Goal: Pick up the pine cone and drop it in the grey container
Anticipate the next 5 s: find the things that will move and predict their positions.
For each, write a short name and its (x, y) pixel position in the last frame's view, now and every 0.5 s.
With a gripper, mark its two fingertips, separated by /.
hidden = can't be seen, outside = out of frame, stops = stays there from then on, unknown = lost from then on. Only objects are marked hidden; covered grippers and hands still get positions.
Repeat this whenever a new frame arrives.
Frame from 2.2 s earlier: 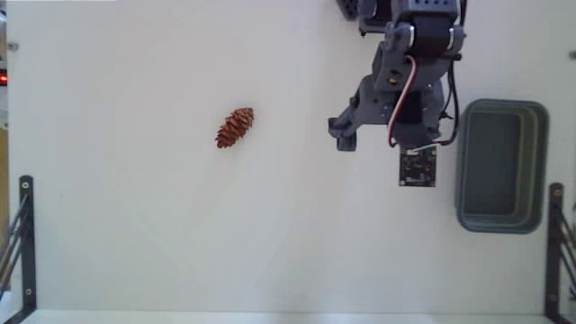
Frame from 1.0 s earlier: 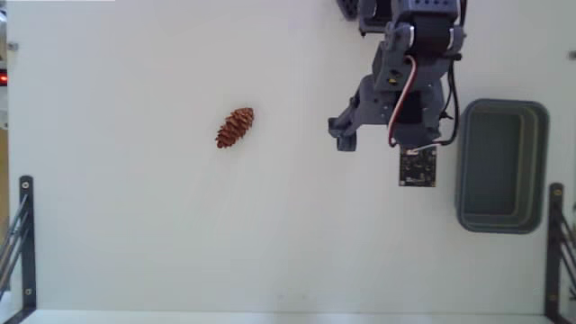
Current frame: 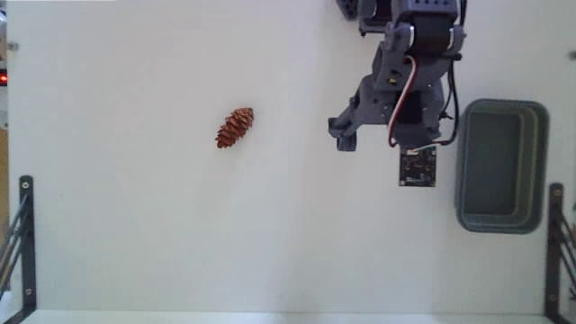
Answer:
gripper: (392, 135)/(390, 62) (392, 135)/(390, 62) (392, 135)/(390, 62) (392, 135)/(390, 62) (392, 135)/(390, 62) (392, 135)/(390, 62) (377, 134)/(383, 62) (352, 129)/(371, 60) (328, 121)/(359, 57) (304, 107)/(347, 51) (290, 96)/(340, 47)

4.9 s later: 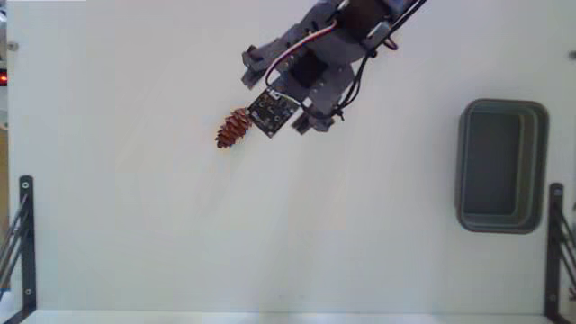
gripper: (290, 97)/(340, 47) (286, 93)/(338, 45) (286, 93)/(338, 45) (280, 100)/(333, 51) (263, 120)/(317, 69) (248, 136)/(302, 86) (247, 138)/(301, 87) (247, 138)/(301, 87) (245, 140)/(298, 90) stops

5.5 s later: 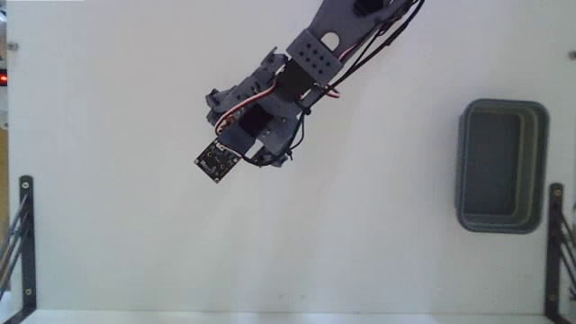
gripper: (246, 140)/(296, 93) (246, 139)/(296, 93) (247, 138)/(296, 93) (247, 138)/(296, 93) (247, 138)/(296, 93) (247, 138)/(295, 93) (247, 139)/(293, 96) (247, 139)/(291, 98) (246, 139)/(288, 101) (246, 140)/(286, 103) (246, 140)/(283, 106)

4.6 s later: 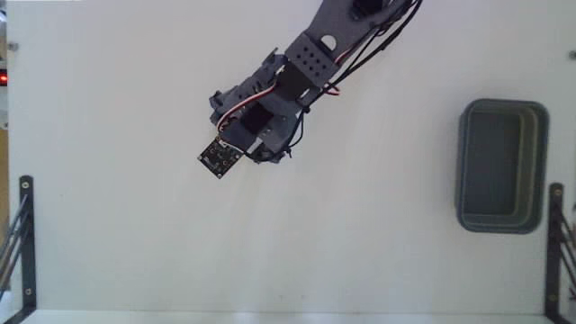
gripper: (246, 140)/(285, 104) (246, 140)/(282, 106) (246, 140)/(279, 109) (245, 141)/(277, 112) (245, 141)/(274, 114) (245, 141)/(271, 117) (245, 142)/(268, 120) (245, 142)/(265, 123) (244, 142)/(262, 125) (244, 142)/(260, 127) (244, 142)/(259, 129)

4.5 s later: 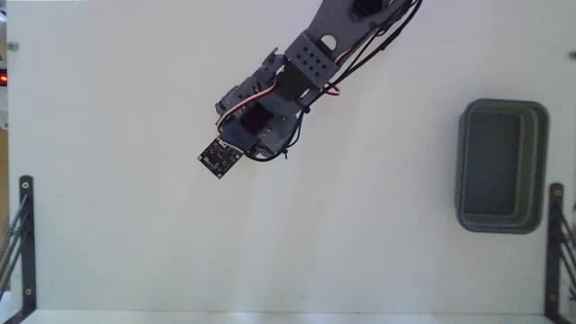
gripper: (244, 142)/(260, 127) (244, 142)/(259, 129) (244, 142)/(257, 130) (244, 142)/(257, 130) (246, 140)/(259, 128) (247, 139)/(260, 126) (244, 141)/(258, 128) (240, 145)/(255, 131) (238, 146)/(253, 132) (236, 148)/(251, 133) (245, 155)/(259, 140)

